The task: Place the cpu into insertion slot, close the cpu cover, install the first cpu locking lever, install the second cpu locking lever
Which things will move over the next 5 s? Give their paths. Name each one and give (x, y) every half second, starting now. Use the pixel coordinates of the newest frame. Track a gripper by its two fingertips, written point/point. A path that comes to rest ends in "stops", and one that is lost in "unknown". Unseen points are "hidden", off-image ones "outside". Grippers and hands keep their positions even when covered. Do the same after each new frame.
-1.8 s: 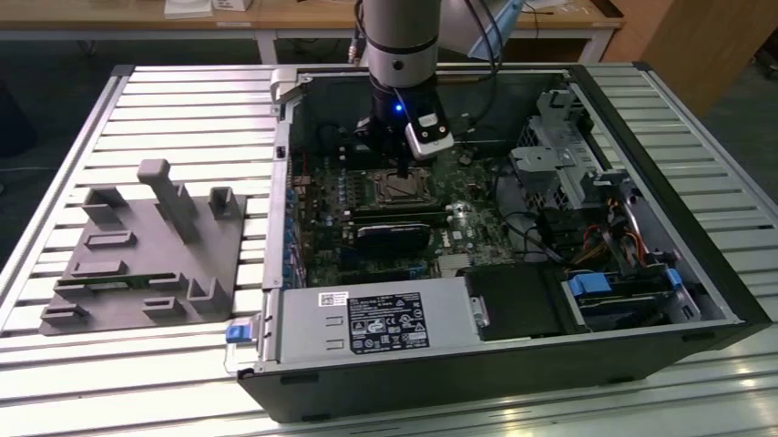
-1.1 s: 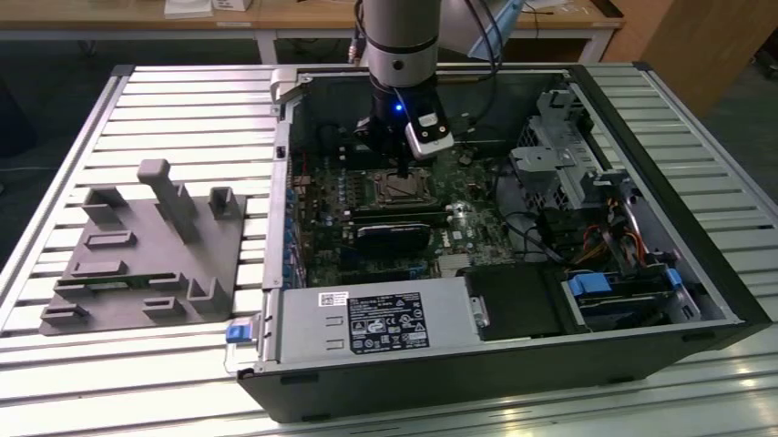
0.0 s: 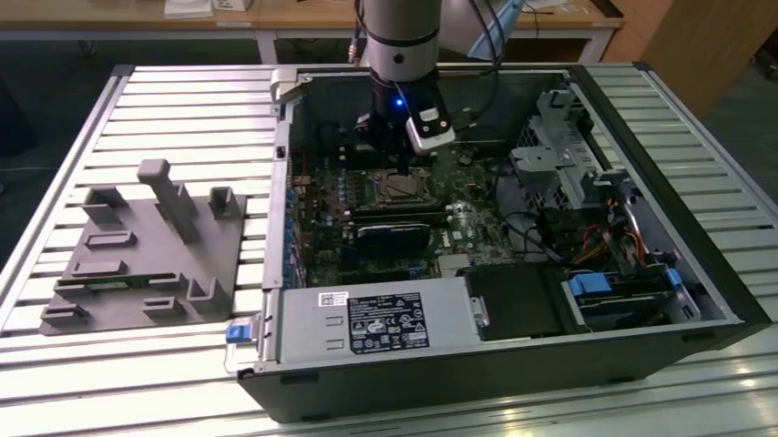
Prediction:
cpu locking lever: (412, 187) (412, 187) (412, 187) (411, 189) (410, 191) (409, 193) (408, 195) (407, 197) stops
gripper: (405, 178)/(404, 178) (405, 179)/(404, 179) (405, 183)/(405, 183) (406, 187)/(406, 187) (407, 191)/(407, 191) (408, 195)/(408, 195) (409, 199)/(408, 199) (408, 201)/(407, 201) (403, 203)/(403, 203) stops

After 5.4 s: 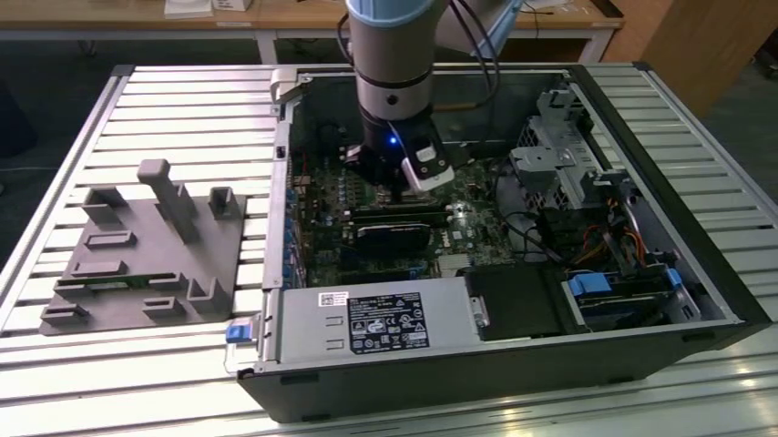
gripper: (398, 206)/(397, 206) (394, 205)/(394, 205) (392, 207)/(392, 207) (391, 208)/(391, 208) (390, 209)/(390, 209) (387, 207)/(387, 207) (384, 208)/(384, 208) (381, 208)/(381, 208) stops

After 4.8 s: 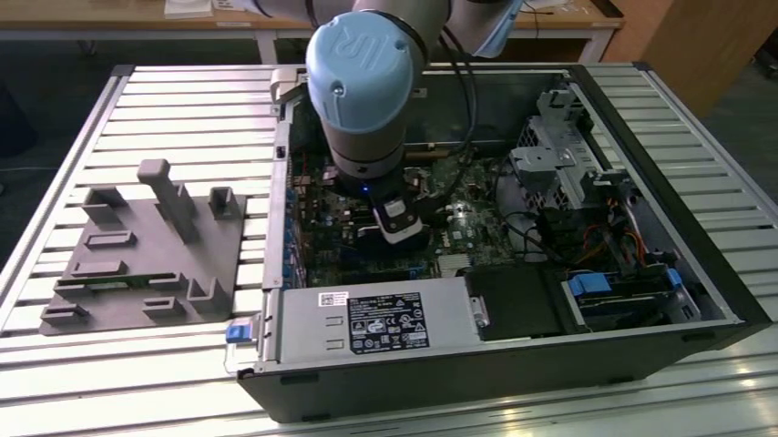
gripper: (376, 209)/(375, 209) (375, 210)/(374, 210) (374, 211)/(373, 211) (374, 210)/(373, 210) (374, 208)/(373, 208) (374, 204)/(374, 204) (378, 204)/(378, 204) (386, 206)/(385, 206) (391, 206)/(391, 206) stops

